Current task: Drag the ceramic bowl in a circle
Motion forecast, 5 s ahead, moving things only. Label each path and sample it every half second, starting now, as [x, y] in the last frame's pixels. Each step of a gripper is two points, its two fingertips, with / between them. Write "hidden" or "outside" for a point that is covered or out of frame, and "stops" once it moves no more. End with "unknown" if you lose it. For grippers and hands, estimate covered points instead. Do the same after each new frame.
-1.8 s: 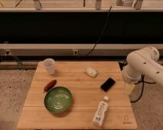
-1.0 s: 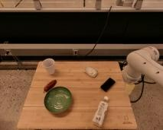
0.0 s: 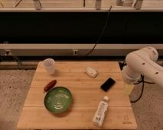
robot's right gripper: [125, 94]/[120, 76] [116, 95]/[110, 76] [110, 95]/[103, 77] [105, 97]/[95, 79] [101, 97]/[90, 81] [98, 97]/[85, 82] [95, 98]/[80, 84] [93, 99]/[77, 87] [88, 100]/[72, 89] [84, 102]/[67, 92] [82, 103]/[65, 94]

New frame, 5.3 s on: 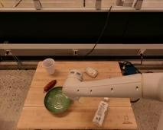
robot's right gripper: [81, 104]/[64, 95] [80, 103]/[63, 96] [80, 104]/[63, 97] [80, 105]/[63, 99] [79, 105]/[62, 100] [79, 107]/[61, 101] [79, 107]/[62, 102] [79, 108]/[62, 103] [78, 108]/[63, 103] [78, 108]/[65, 104] [72, 106]/[70, 105]

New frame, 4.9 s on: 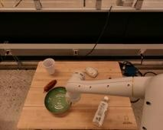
robot's right gripper: [73, 107]/[69, 105] [70, 105]/[69, 105] [70, 104]/[69, 104] [71, 104]/[70, 103] [73, 104]/[71, 104] [72, 105]/[71, 105] stops

